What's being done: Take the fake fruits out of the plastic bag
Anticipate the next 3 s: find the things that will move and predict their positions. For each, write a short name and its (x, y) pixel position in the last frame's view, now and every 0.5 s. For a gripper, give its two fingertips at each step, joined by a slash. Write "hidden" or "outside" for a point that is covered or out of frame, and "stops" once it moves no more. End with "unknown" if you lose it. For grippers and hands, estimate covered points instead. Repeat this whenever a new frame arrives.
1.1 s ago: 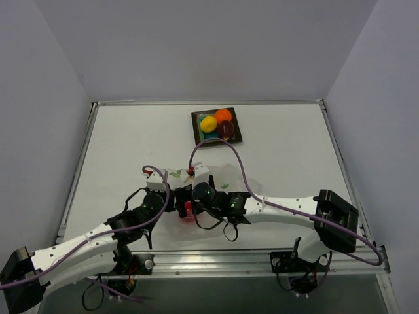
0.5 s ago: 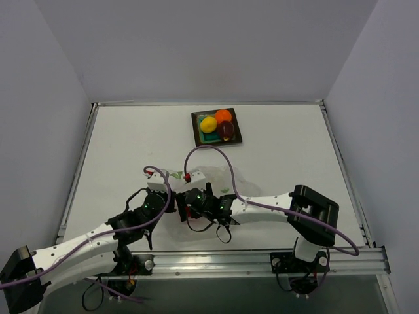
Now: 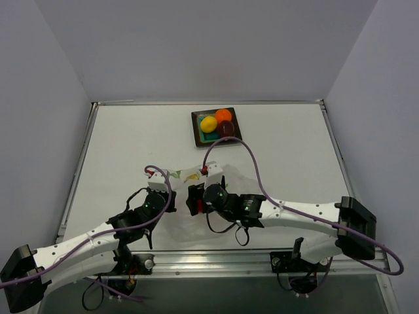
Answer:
red fake apple: (198, 204) (198, 177) hidden hidden hidden (205, 134) (205, 134)
robot's left gripper: (175, 192)/(175, 192) (180, 199)/(180, 199) (180, 202)/(180, 202) (179, 202)/(179, 202) (178, 201)/(178, 201) (178, 201)/(178, 201) (187, 187)/(188, 188)
robot's right gripper: (188, 202)/(204, 196) (190, 176)/(206, 171) (195, 131)/(211, 127) (197, 133)/(212, 128) (195, 131)/(214, 126) (195, 123)/(216, 118) (234, 137)/(258, 138)

